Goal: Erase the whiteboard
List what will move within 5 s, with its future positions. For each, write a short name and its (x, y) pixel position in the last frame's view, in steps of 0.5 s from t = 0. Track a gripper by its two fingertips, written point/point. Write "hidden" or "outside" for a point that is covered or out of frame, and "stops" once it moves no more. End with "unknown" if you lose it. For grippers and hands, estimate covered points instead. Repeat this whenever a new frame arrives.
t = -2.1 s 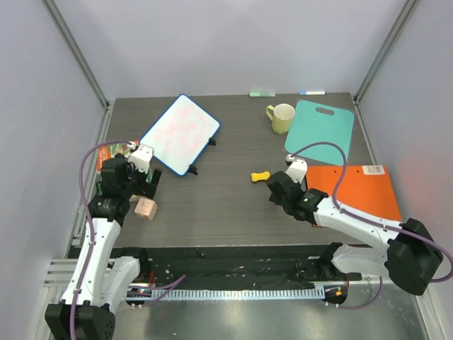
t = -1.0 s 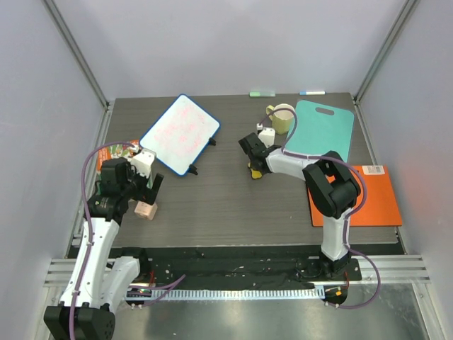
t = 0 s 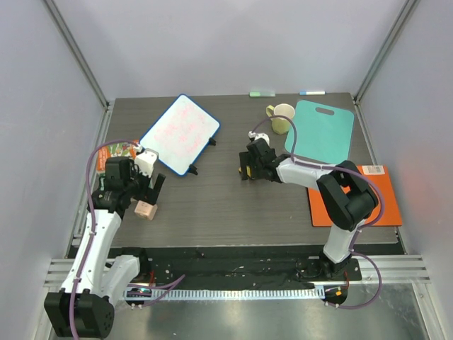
yellow bone-shaped eraser: (248, 171) hidden (240, 172) (240, 171) (240, 171) (240, 171) (239, 170) (234, 162) (231, 157) (222, 151) (202, 143)
robot's left gripper: (134, 181)/(158, 191) (135, 181)/(158, 192) (133, 182)/(157, 191) (132, 162)/(156, 169) (132, 160)/(155, 164) (126, 157)/(143, 154) (139, 145)/(147, 143) (148, 144)/(152, 143) (153, 149)/(153, 149) (151, 150)/(151, 150) (155, 147)/(155, 147)
robot's right gripper: (246, 174)/(265, 171) (242, 175)/(255, 173) (240, 178)/(248, 176) (238, 177)/(249, 175) (239, 171)/(245, 170) (238, 170)/(245, 169) (236, 170)/(242, 170) (233, 164)/(239, 164) (230, 160)/(236, 160) (223, 152)/(229, 152) (203, 146)/(209, 144)

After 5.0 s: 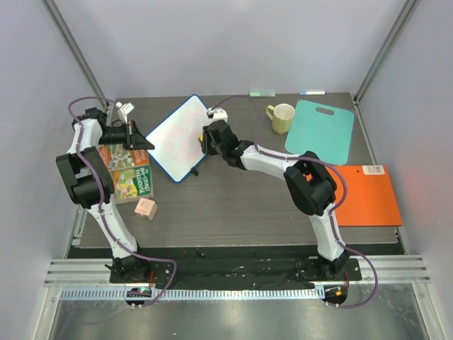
yellow bone-shaped eraser: (204, 143) (188, 146) (174, 132) (186, 136) (187, 136) (173, 132) (168, 132) (171, 131) (177, 127) (168, 137) (163, 138)
robot's left gripper: (155, 147)/(155, 147) (156, 147)/(156, 146) (156, 147)/(156, 147) (156, 147)/(157, 147) (156, 148)/(157, 148) (155, 150)/(156, 150) (156, 151)/(156, 151) (156, 151)/(156, 151) (156, 152)/(156, 152) (155, 156)/(155, 156) (154, 157)/(155, 157)
robot's right gripper: (204, 144)/(210, 143) (187, 149)/(193, 147) (172, 135)/(178, 134) (184, 137)/(190, 138) (186, 141)/(192, 142) (163, 135)/(170, 135) (166, 137)/(172, 138) (175, 131)/(181, 132) (175, 132)/(181, 133) (166, 143)/(172, 143) (160, 143)/(166, 142)

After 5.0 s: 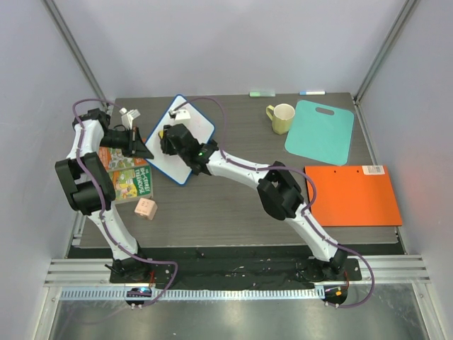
yellow bone-shaped eraser: (163, 138) (153, 140) (175, 134) (186, 130) (189, 138) (189, 148) (186, 151) (185, 152) (191, 144) (198, 137) (198, 142)
robot's right gripper: (161, 143)/(168, 142) (151, 145)/(157, 144) (168, 140)/(175, 140) (186, 132)/(192, 133) (187, 143)/(193, 144) (187, 155)/(192, 155) (181, 158)/(187, 158) (185, 155)/(191, 156) (191, 145)/(197, 146) (196, 141)/(202, 142) (193, 147)/(199, 149)

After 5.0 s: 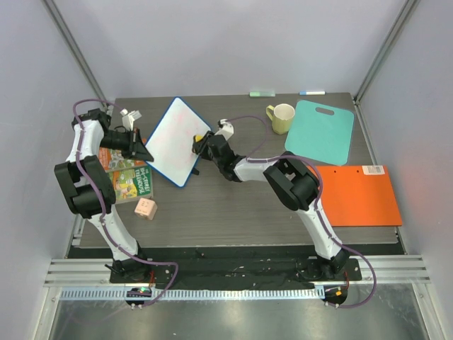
yellow bone-shaped eraser: (198, 142) (184, 150) (182, 150) (188, 136) (201, 122) (203, 129) (199, 138) (187, 157) (186, 157) (180, 135) (176, 118)
robot's right gripper: (193, 147)/(199, 149) (179, 155)/(184, 156) (181, 153)/(186, 154) (186, 138)/(192, 140) (198, 123)/(204, 125) (201, 133)/(207, 134) (197, 140)/(203, 141) (183, 162)/(189, 163) (185, 160)/(191, 162) (179, 140)/(185, 140) (175, 120)/(180, 121)

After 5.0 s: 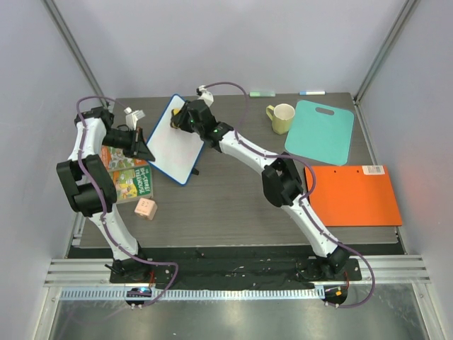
yellow bone-shaped eraser: (176, 118) (192, 120) (198, 127) (175, 118) (174, 110) (189, 109) (196, 120) (191, 119) (177, 121) (165, 127) (166, 149)
robot's left gripper: (155, 160)/(156, 159) (156, 160)/(156, 160) (156, 163)/(156, 163) (155, 164)/(155, 164) (154, 164)/(154, 164) (155, 164)/(156, 164) (155, 165)/(156, 165) (156, 167)/(156, 167) (154, 169)/(154, 169) stops
robot's right gripper: (175, 119)/(180, 121) (193, 124)/(198, 126) (197, 131)/(203, 133) (161, 121)/(167, 122) (160, 115)/(165, 117) (187, 111)/(192, 114) (193, 123)/(198, 126) (189, 122)/(194, 124) (154, 118)/(159, 119) (165, 130)/(170, 131) (159, 148)/(165, 148)

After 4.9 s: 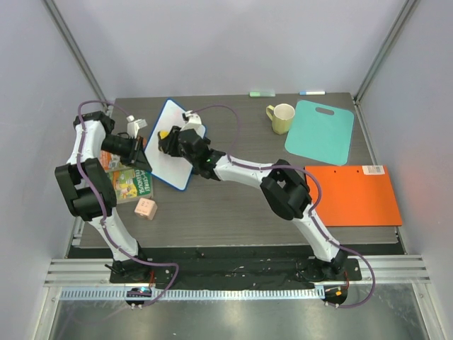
blue-framed whiteboard: (175, 144) (182, 141) (184, 141) (185, 146) (186, 149) (183, 148) stops
yellow bone-shaped eraser: (163, 140) (181, 191) (195, 190) (218, 165) (204, 156) (199, 153) (194, 157) (185, 165) (176, 176) (204, 145) (201, 132)
robot's left gripper: (152, 169)/(153, 169) (155, 166)/(156, 167) (157, 164)/(158, 164) (159, 158)/(159, 158) (160, 158)/(160, 158) (158, 158)/(159, 158) stops
robot's right gripper: (160, 144)/(166, 145) (181, 192)/(187, 193) (194, 190)/(200, 191) (217, 165)/(222, 166) (203, 156)/(209, 157) (195, 153)/(201, 154) (190, 160)/(195, 162) (179, 168)/(185, 170) (171, 178)/(177, 179) (202, 146)/(208, 147) (198, 131)/(204, 133)

